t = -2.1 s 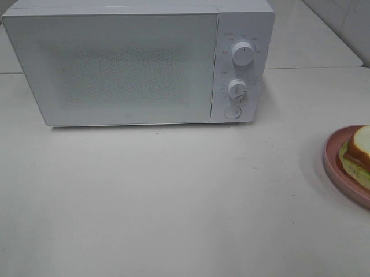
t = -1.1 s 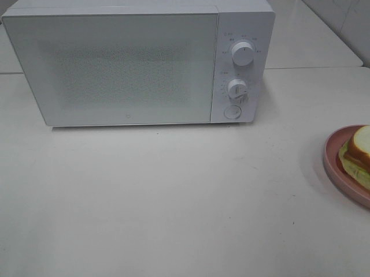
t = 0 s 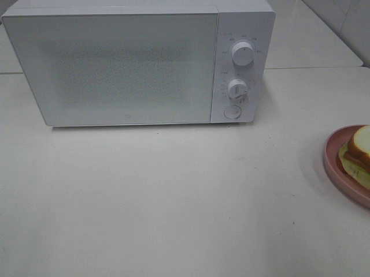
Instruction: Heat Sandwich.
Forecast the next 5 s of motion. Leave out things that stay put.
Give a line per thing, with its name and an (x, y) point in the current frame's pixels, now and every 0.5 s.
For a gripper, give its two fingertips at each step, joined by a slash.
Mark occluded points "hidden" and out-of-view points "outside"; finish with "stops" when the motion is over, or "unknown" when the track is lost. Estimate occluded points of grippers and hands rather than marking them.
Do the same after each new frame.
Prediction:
black robot gripper: outside (342, 69)/(345, 58) (311, 88)/(314, 80) (272, 112)/(276, 107) (242, 130)/(246, 128) (254, 125)/(257, 123) (263, 129)/(265, 127) (258, 130)/(259, 127) (245, 124)/(246, 121) (235, 118)/(236, 115) (232, 114)/(233, 112)

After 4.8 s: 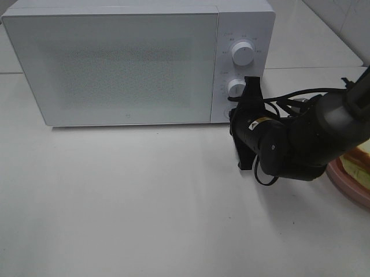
white microwave door: (119, 69) (119, 69) (119, 69) (112, 88) (84, 114) (65, 126) (62, 128) stops
black robot gripper: (232, 115)/(233, 112) (232, 114)/(232, 111) (230, 113)/(231, 110) (230, 112)/(230, 109) (230, 111)/(230, 109) (232, 110)/(232, 106) (228, 119)/(230, 116) (226, 134)/(230, 128) (249, 165)/(258, 163) (277, 170)/(298, 167) (280, 179)/(303, 176)

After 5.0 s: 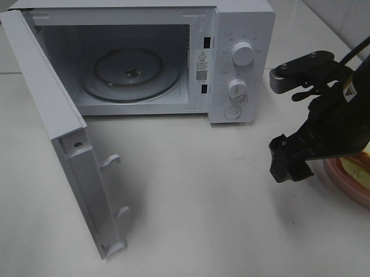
pink plate with sandwich: (364, 165) (364, 165) (364, 165) (364, 165) (365, 165) (367, 165) (369, 164) (369, 163) (369, 162) (362, 160) (340, 157)
black robot gripper: (280, 179)/(303, 176) (312, 188)/(335, 174) (319, 193)/(343, 177) (315, 203)/(345, 182) (327, 199)/(347, 184) (341, 191)/(349, 184) (348, 190)/(354, 184) (350, 192)/(355, 185) (350, 193)/(355, 186) (342, 193)/(347, 186) (326, 193)/(330, 185)

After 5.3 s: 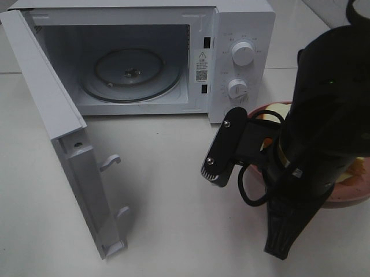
pink plate with sandwich: (313, 154) (264, 137) (238, 135) (213, 134) (193, 131) (182, 128) (170, 122) (152, 105) (140, 95) (134, 84) (131, 74)
black robot gripper: (309, 192)/(313, 184) (279, 175)/(282, 167) (261, 169)/(264, 160) (243, 162)/(246, 154) (229, 157)/(232, 148) (220, 152)/(223, 143) (209, 144)/(212, 136) (189, 126)/(192, 118) (171, 114)/(174, 106) (161, 102)/(163, 94) (153, 90)/(155, 83)

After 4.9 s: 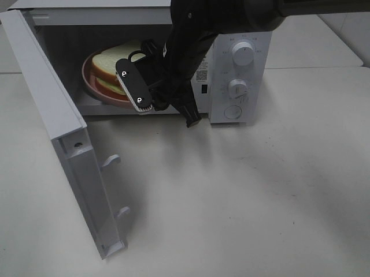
pink plate with sandwich: (131, 76) (131, 67) (131, 64) (132, 67) (133, 70) stops
black robot gripper: (155, 92)/(157, 85) (148, 85)/(150, 78) (142, 82)/(143, 75) (139, 84)/(141, 77) (143, 92)/(144, 77) (148, 102)/(149, 73) (160, 112)/(164, 75) (177, 125)/(186, 81) (202, 145)/(219, 106) (212, 150)/(238, 118) outside

